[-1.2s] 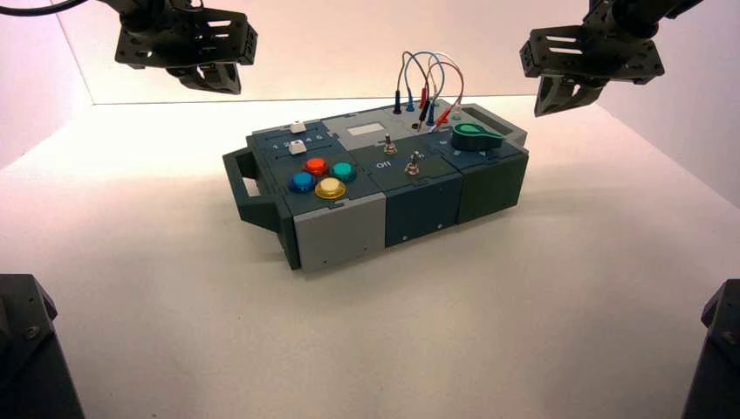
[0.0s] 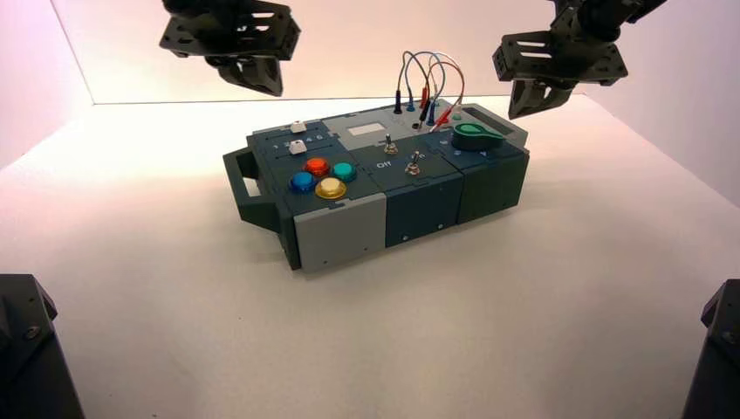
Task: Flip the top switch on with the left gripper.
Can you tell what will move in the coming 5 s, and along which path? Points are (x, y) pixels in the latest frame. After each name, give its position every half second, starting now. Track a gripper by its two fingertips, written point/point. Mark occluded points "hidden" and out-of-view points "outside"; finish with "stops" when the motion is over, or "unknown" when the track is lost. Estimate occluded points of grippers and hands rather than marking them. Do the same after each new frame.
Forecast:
robot's left gripper: (276, 90)/(276, 90) (299, 92)/(299, 92) (329, 116)/(330, 116) (362, 113)/(362, 113) (382, 138)/(382, 138) (387, 144)/(387, 144) (389, 145)/(389, 145) (389, 138)/(389, 138) (387, 139)/(387, 139) (376, 136)/(376, 136) (389, 141)/(389, 141)
robot's right gripper: (512, 113)/(513, 113) (508, 113)/(508, 113) (506, 115)/(506, 115) (506, 116)/(507, 116) (506, 116)/(507, 116) (497, 127)/(498, 127) stops

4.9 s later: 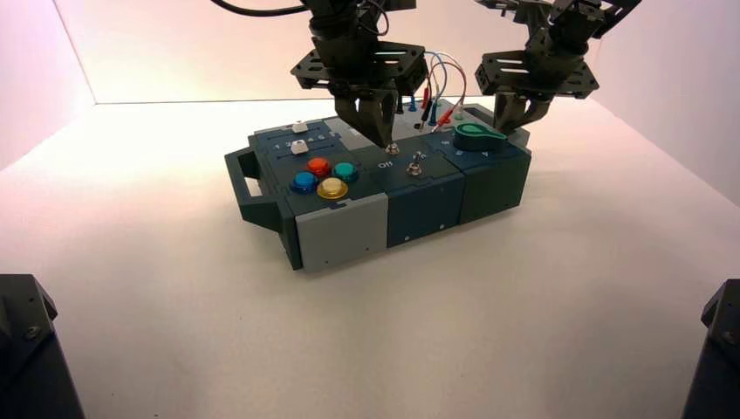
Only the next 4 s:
robot's left gripper: (390, 142)/(390, 142) (397, 142)/(397, 142) (402, 136)/(402, 136) (395, 132)/(395, 132) (397, 65)/(397, 65) (337, 60)/(338, 60) (263, 36)/(263, 36) (213, 32)/(214, 32) (218, 58)/(218, 58)
robot's right gripper: (495, 130)/(495, 130) (495, 130)/(495, 130) (498, 130)/(498, 130) (497, 130)/(497, 130) (499, 123)/(500, 123) (506, 96)/(507, 96) (539, 60)/(540, 60) (619, 60)/(620, 60) (620, 65)/(621, 65)

